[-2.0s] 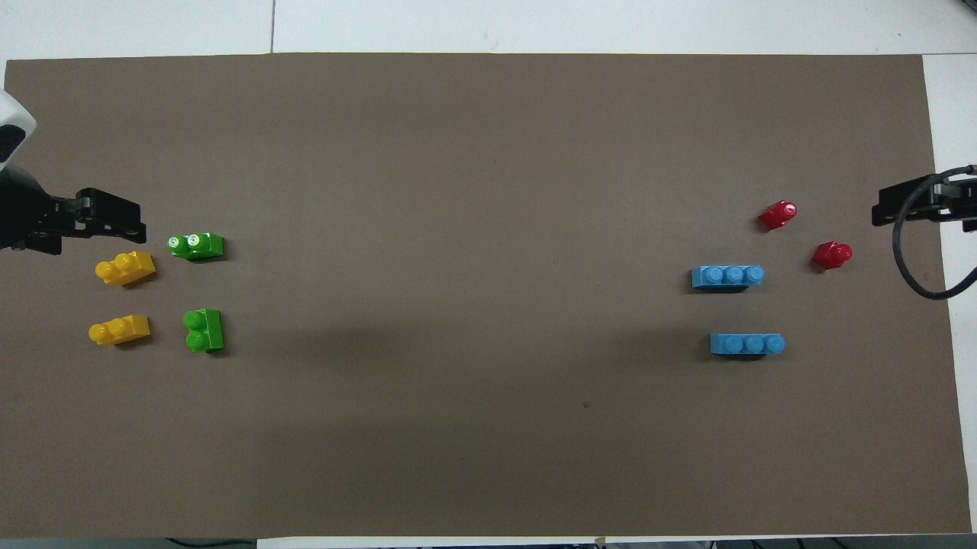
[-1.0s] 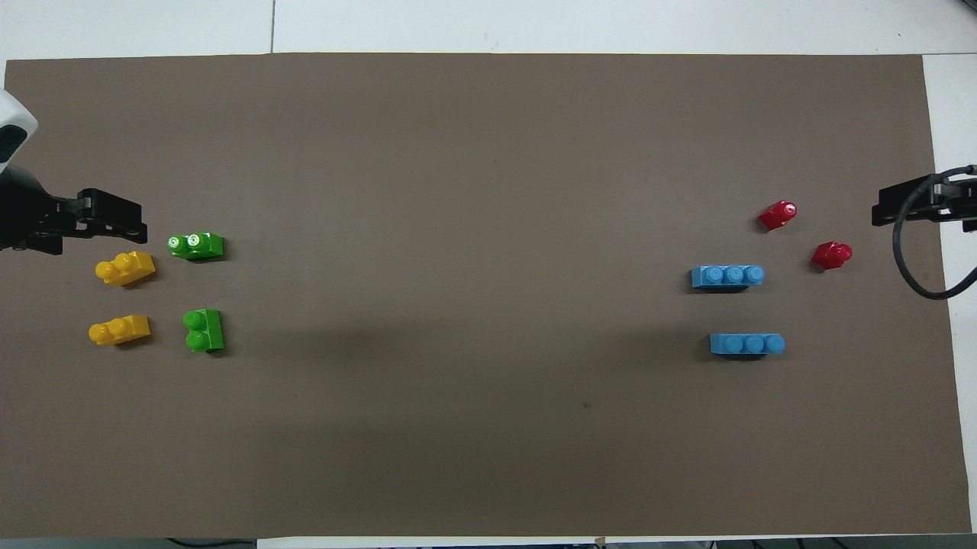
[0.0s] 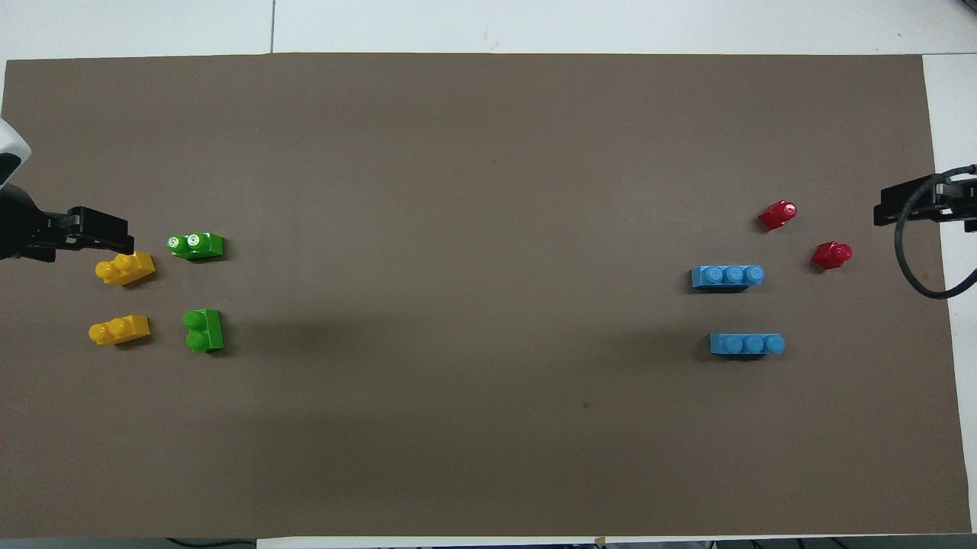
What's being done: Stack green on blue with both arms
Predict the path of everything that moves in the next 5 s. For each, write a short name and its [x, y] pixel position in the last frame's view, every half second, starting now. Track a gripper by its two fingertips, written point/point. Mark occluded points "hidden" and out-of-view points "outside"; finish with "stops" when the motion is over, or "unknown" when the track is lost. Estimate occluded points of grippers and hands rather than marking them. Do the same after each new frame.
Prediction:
green two-stud brick: [203, 329] [203, 329] [203, 329] [203, 329] [203, 329] [203, 329] [203, 329] [203, 329] [203, 329] [208, 329] [188, 307]
robot's left gripper: [123, 244]/[48, 251] [128, 265]/[55, 273] [140, 288]/[70, 295] [169, 315]/[105, 321] [181, 321]/[119, 327] [198, 323]/[139, 330] [208, 322]/[151, 330] [218, 322]/[163, 330] [230, 324]/[175, 332] [221, 327]/[193, 332] [199, 307]/[178, 310]
robot's right gripper: [968, 220]/[882, 214] [971, 220]/[885, 212] [939, 251]/[872, 202] [874, 274]/[842, 209] [819, 276]/[805, 215] [794, 285]/[784, 228] [771, 293]/[761, 237] [762, 297]/[752, 243] [754, 299]/[744, 246] [742, 294]/[736, 257] [736, 271]/[733, 251]

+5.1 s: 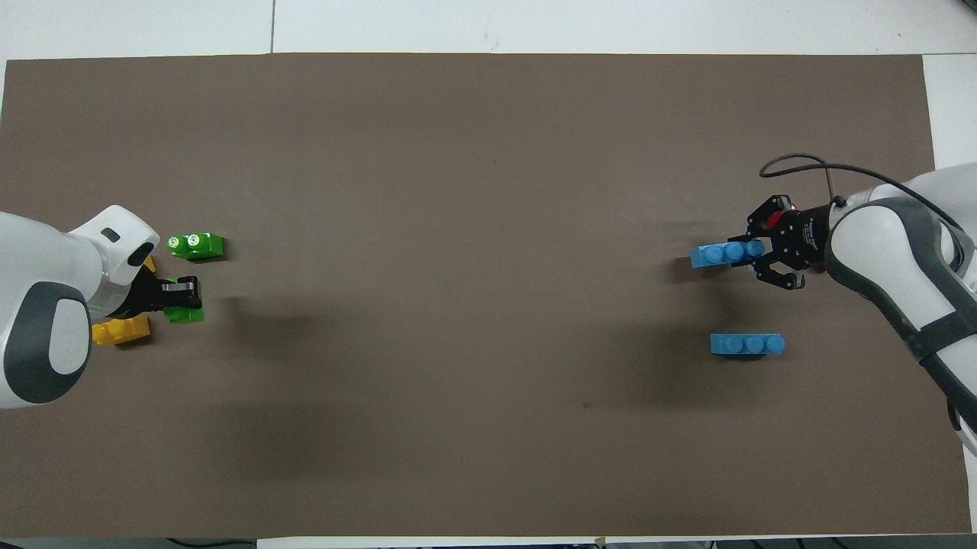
green two-stud brick: [183, 302] [194, 294] [206, 290] [229, 285] [266, 282] [321, 277] [359, 267] [408, 271] [443, 278] [446, 278] hidden
long blue brick: [727, 253] [630, 219] [485, 251] [458, 280] stops
robot's left gripper: [193, 301]/[172, 304] [202, 291]/[180, 296] [222, 286]/[200, 294] [235, 274]/[214, 284] [275, 268]/[258, 283] [322, 262]/[311, 281] [359, 250]/[352, 271] [406, 259]/[406, 281] [441, 262]/[441, 283] stops
robot's right gripper: [735, 262]/[731, 241] [640, 227]/[638, 204] [487, 266]/[487, 243] [465, 291]/[465, 270] stops

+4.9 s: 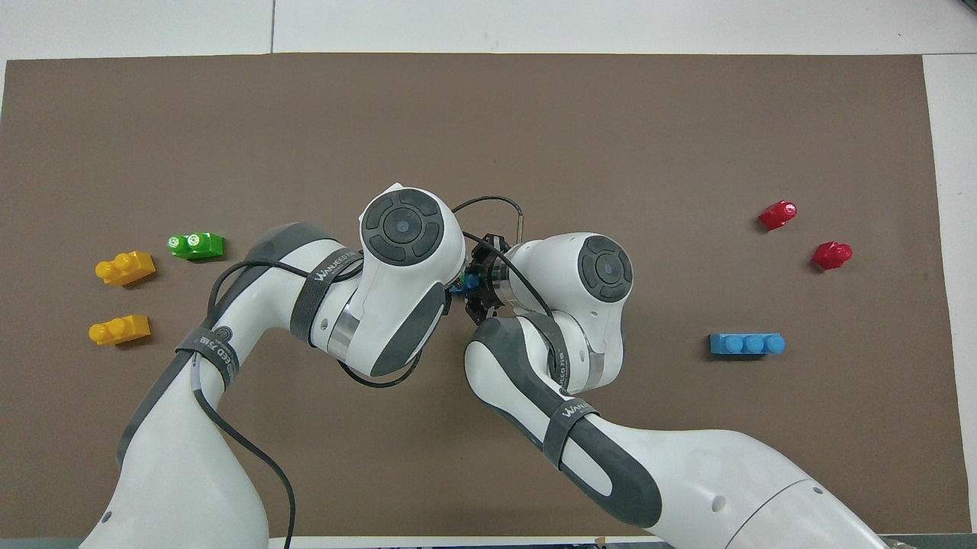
robot's left gripper: [444, 260]/[444, 280] [444, 268]/[442, 288] [444, 268]/[442, 288] [402, 247]/[380, 300] [297, 220]/[257, 274] [200, 245]/[135, 278] [176, 272]/[105, 291] [178, 274]/[106, 291] [182, 277]/[111, 289] [163, 262]/[89, 272] [150, 254]/[74, 266]
robot's right gripper: [462, 291]/[464, 271] [462, 292]/[463, 272] [461, 292]/[463, 272] [463, 294]/[466, 272] [467, 298]/[473, 255] [513, 257]/[524, 199] [647, 234]/[621, 176] [810, 233]/[750, 205] [897, 254]/[818, 247] [913, 255]/[832, 248] [929, 252]/[847, 244]

